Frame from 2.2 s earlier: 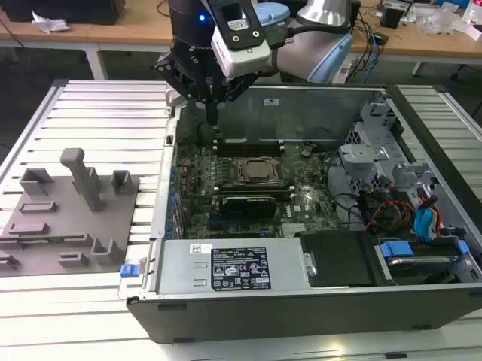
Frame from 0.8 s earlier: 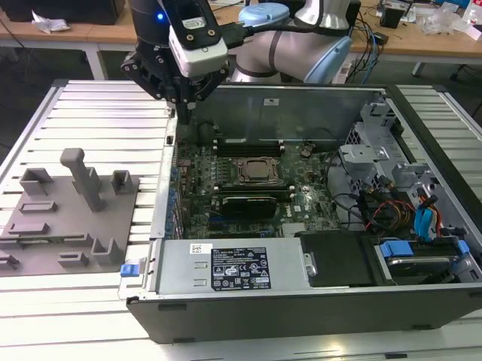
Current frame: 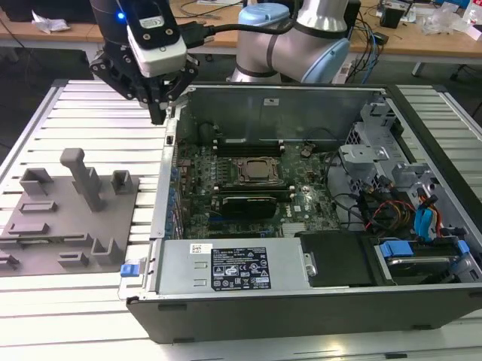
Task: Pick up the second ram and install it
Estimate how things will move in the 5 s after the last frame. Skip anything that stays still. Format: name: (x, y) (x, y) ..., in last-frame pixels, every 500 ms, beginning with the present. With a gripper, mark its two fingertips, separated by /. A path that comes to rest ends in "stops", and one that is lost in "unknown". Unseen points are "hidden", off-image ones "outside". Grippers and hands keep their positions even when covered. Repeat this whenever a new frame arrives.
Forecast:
gripper: (152, 126)/(152, 126) (138, 126)/(137, 126) (128, 126)/(127, 126) (122, 126)/(122, 126) (116, 126)/(116, 126) (111, 126)/(110, 126) (104, 126)/(103, 126) (96, 126)/(95, 126) (90, 126)/(89, 126) (82, 126)/(81, 126) (64, 126)/(64, 126)

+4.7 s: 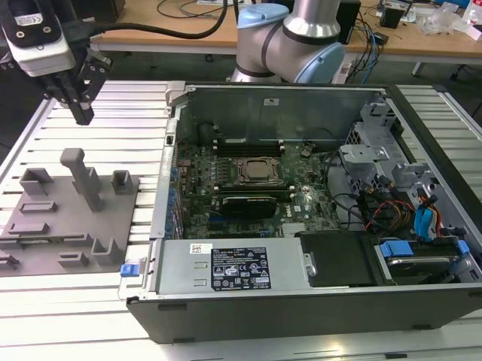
gripper: (78, 126)/(77, 126) (56, 126)/(56, 126) (41, 127)/(41, 127) (30, 127)/(30, 127) (20, 127)/(20, 127) (6, 127)/(6, 127) outside outside stops

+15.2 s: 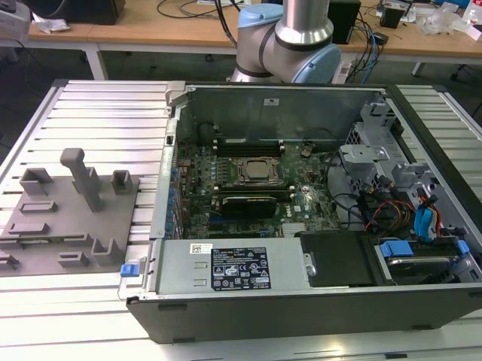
gripper: outside outside outside outside outside outside outside outside outside (2, 172)/outside (4, 175)/outside

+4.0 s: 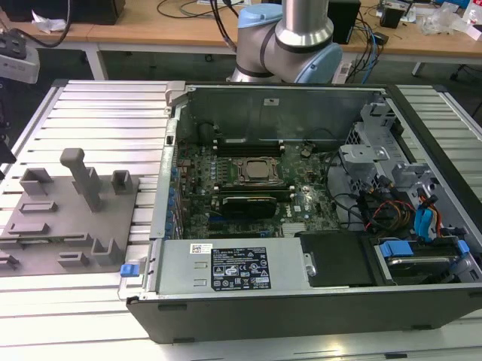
gripper: outside (2, 172)/outside (4, 175)/outside (6, 178)/outside (9, 180)/outside (10, 182)/(0, 197) (11, 184)/(2, 199) (13, 186)/(3, 200) (17, 192)/(7, 207) (19, 196)/(10, 211) (20, 198)/(11, 212)

